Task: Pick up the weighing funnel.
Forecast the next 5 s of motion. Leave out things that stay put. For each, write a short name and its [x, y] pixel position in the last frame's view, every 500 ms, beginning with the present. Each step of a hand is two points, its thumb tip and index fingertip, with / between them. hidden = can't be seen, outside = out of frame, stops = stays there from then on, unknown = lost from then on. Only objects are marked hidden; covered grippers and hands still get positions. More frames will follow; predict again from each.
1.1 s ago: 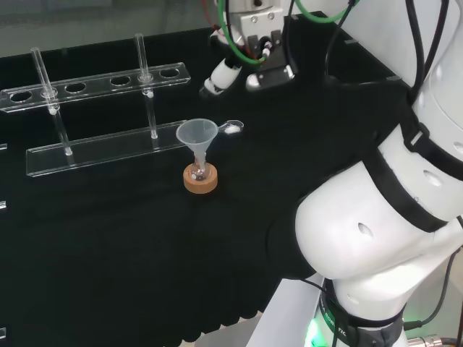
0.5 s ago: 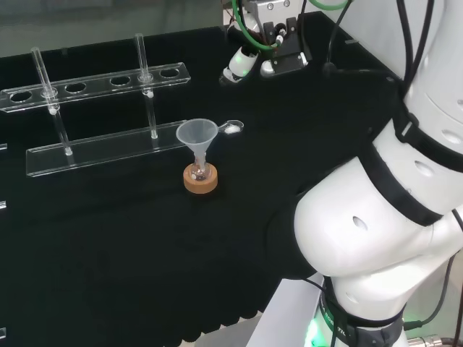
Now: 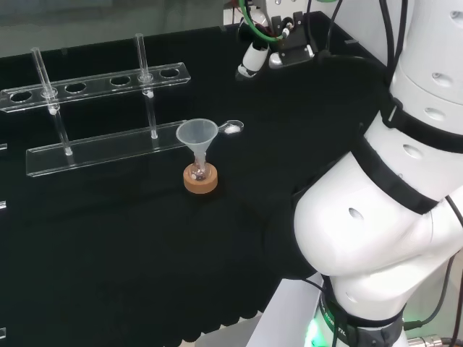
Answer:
five-fingered robot hand: [239, 77]/[241, 40] [243, 89]/[241, 54] [245, 101]/[239, 69] [242, 117]/[232, 86] [239, 127]/[226, 99] [233, 132]/[221, 105] [230, 135]/[218, 108] [229, 137]/[219, 110] [229, 138]/[220, 112] [229, 138]/[221, 114] [228, 138]/[222, 116]

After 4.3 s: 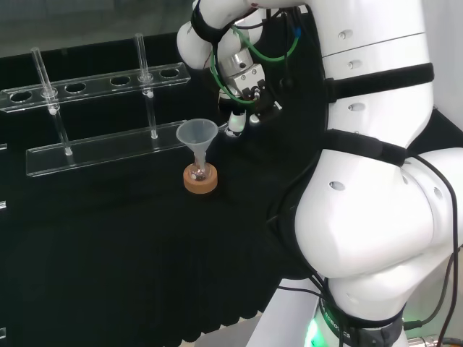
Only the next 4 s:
small glass weighing funnel with white powder: [227, 128] [227, 128] [227, 128] [227, 128] [229, 128] [236, 116] [244, 101] [251, 87] [252, 85]
five-fingered robot hand: [229, 138]/[221, 113] [228, 138]/[222, 115] [228, 139]/[223, 117] [228, 139]/[225, 120] [231, 136]/[228, 120] [238, 125]/[236, 108] [247, 110]/[244, 93] [253, 96]/[251, 78] [255, 93]/[252, 75]

